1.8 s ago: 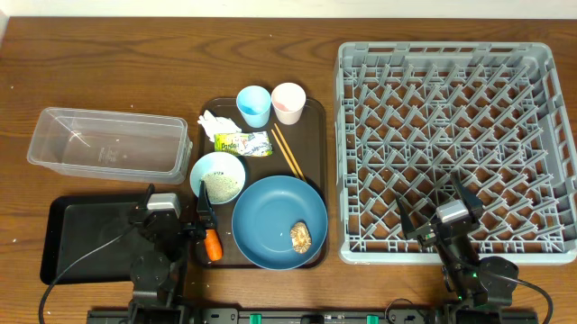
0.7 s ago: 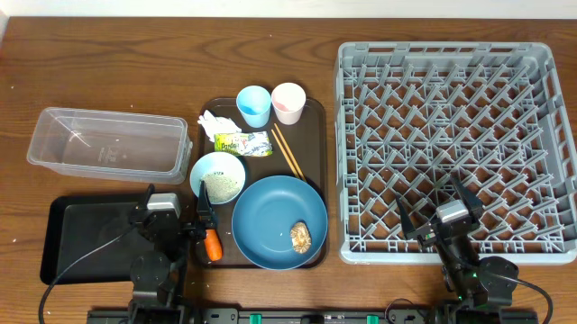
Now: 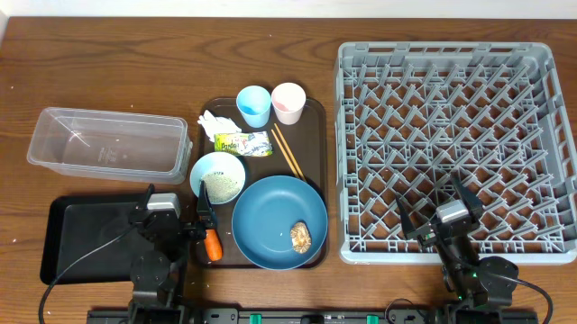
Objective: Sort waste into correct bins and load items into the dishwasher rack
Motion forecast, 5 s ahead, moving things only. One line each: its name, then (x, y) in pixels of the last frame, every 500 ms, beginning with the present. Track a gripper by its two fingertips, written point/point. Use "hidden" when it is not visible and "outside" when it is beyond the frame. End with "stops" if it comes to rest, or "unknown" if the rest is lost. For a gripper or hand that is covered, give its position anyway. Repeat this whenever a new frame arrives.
light blue cup: (254, 106) (254, 106) (254, 106) (254, 106) (254, 106) (254, 106) (254, 106) (254, 108) (254, 110) (259, 114) (279, 119)
robot's left gripper: (155, 186)/(204, 185) (155, 186)/(204, 185) (155, 186)/(204, 185) (168, 169)/(220, 181) (164, 122)/(219, 129) (193, 140)/(237, 136) (230, 141)/(273, 141) (225, 110)/(259, 106) (230, 116)/(245, 114) (236, 116)/(237, 116) (226, 107)/(227, 106)
robot's right gripper: (400, 196)/(448, 177) (400, 196)/(448, 177) (401, 195)/(449, 177) (415, 184)/(468, 167) (431, 121)/(484, 112) (407, 127)/(448, 130) (410, 132)/(452, 141) (410, 134)/(452, 144) (404, 136)/(446, 144) (404, 136)/(446, 144) (404, 132)/(444, 139)

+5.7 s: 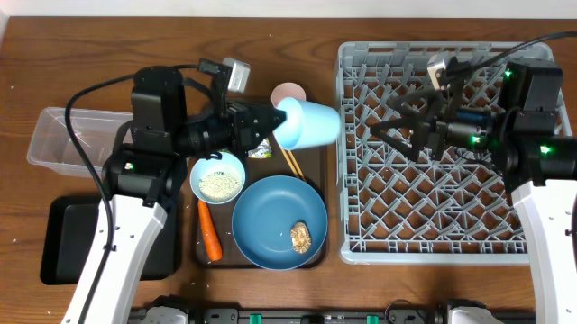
light blue cup: (307, 124) (317, 135) (318, 140) (339, 127) (384, 102) (461, 128) (514, 165) (521, 175) stops
robot's left gripper: (287, 112)/(288, 112) (303, 119)/(303, 120) (304, 122)/(304, 123) (298, 111)/(300, 128) (279, 99)/(283, 118) (278, 99)/(283, 118) (278, 99)/(283, 118) (278, 99)/(283, 118) (278, 98)/(283, 117) (251, 90)/(276, 91) (259, 98)/(282, 97)
robot's right gripper: (373, 126)/(387, 104) (366, 156)/(360, 117) (337, 170)/(328, 134) (333, 153)/(330, 126) (370, 108)/(380, 94) (471, 146)/(492, 155) (531, 174)/(552, 192) (524, 172)/(543, 189) (517, 157)/(550, 189) (486, 104)/(525, 124) (457, 110)/(494, 126)

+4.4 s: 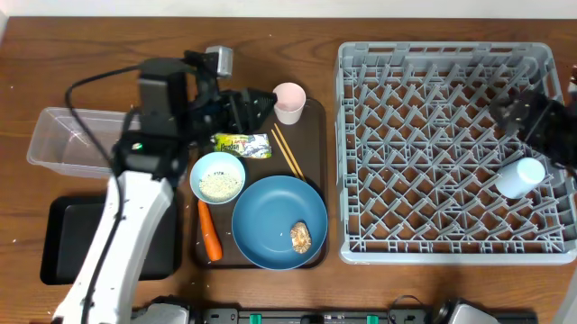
pink cup: (288, 103) (286, 107) (284, 111) (285, 114) (300, 110) (311, 117) (333, 122) (376, 115) (419, 111) (458, 118) (497, 124)
robot's left gripper: (255, 93)/(278, 95) (258, 94)/(281, 94) (268, 111)/(282, 111) (269, 112)/(270, 112) (292, 88)/(293, 88) (307, 109)/(307, 110) (315, 116)/(315, 116) (316, 107)/(314, 122) (309, 78)/(306, 104) stops
robot's right gripper: (495, 105)/(532, 126) (457, 109)/(495, 125) (452, 117)/(488, 134) (454, 118)/(491, 135) (431, 116)/(459, 111) (366, 143)/(367, 99) (317, 146)/(324, 102) (322, 137)/(330, 108) (435, 131)/(462, 122) (528, 134)/(556, 149) (529, 120)/(550, 137)

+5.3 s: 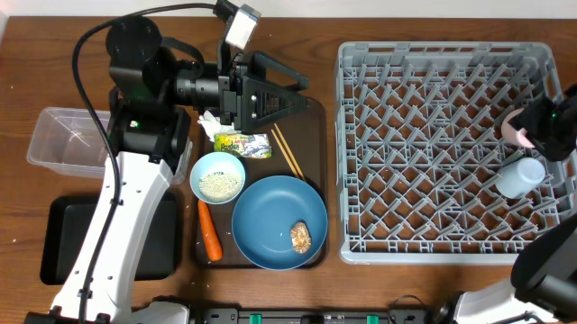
yellow-green foil wrapper: (243, 144) (243, 144) (243, 144) (243, 144) (243, 144) hidden hidden hidden (149, 150) (151, 164) hidden
robot's left gripper: (309, 80)/(306, 103) (308, 78)/(305, 101) (283, 42)/(300, 43) (215, 132)/(244, 129) (231, 131)/(260, 136) (249, 150)/(274, 154) (262, 164)/(263, 164) (224, 119)/(225, 120) (145, 123)/(171, 122) (213, 111)/(239, 114) (218, 132)/(241, 134)
robot's right gripper: (516, 123)/(536, 143) (507, 94)/(540, 125) (489, 90)/(539, 105) (463, 102)/(506, 116) (421, 104)/(455, 113) (422, 105)/(458, 113) stops

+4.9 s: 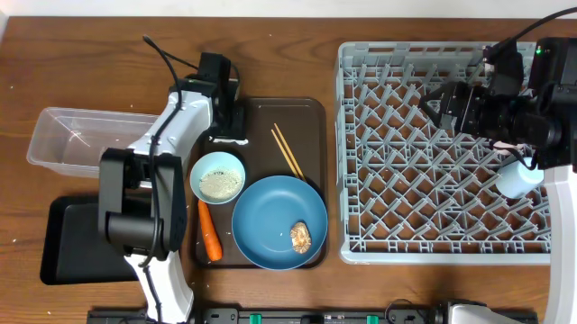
crumpled white napkin: (221, 128) (222, 135) hidden (138, 154) (132, 149) (132, 149) (132, 149) (132, 149) (132, 149) hidden (132, 149)
small light blue bowl: (217, 177) (217, 177) (217, 177) (217, 177) (217, 177) (216, 178) (215, 178) (213, 176) (194, 175) (143, 196) (118, 214)
white rice: (218, 185) (218, 185) (218, 185) (218, 185) (218, 185) (217, 186) (215, 186) (214, 184) (195, 183) (144, 207) (125, 237)
robot's left gripper: (218, 130)/(242, 132) (226, 142)/(227, 142) (183, 119)/(184, 119) (147, 148)/(172, 139) (203, 157)/(229, 156) (235, 172)/(254, 173) (244, 180)/(246, 180) (249, 173)/(250, 173) (226, 164)/(227, 164) (154, 173)/(155, 173) (123, 207)/(123, 207)

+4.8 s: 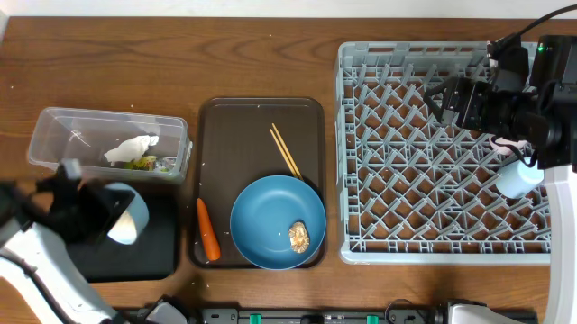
small light blue bowl: (121, 212) (114, 216) (115, 212) (121, 212) (122, 212) (158, 201) (225, 153) (264, 138) (294, 134) (311, 128) (307, 118)
white rice: (121, 227) (131, 251) (133, 250) (137, 250) (137, 250) (137, 250) (133, 247) (128, 245) (124, 244) stops
robot's left gripper: (129, 195)/(129, 194) (104, 208)/(104, 207) (108, 208)/(108, 207) (112, 209)/(112, 208) (110, 208)/(109, 208) (151, 196)/(151, 195) (240, 147)/(241, 148) (300, 137)/(301, 138) (332, 154)/(333, 155) (327, 147)/(327, 148) (330, 136)/(331, 137)
robot's right gripper: (429, 96)/(468, 104) (429, 95)/(468, 103) (429, 94)/(468, 103) (429, 92)/(468, 101) (430, 89)/(469, 99) (428, 90)/(464, 98) (395, 104)/(429, 104) (379, 98)/(409, 96) (320, 95)/(353, 93) (311, 100)/(338, 107) (310, 107)/(335, 117)

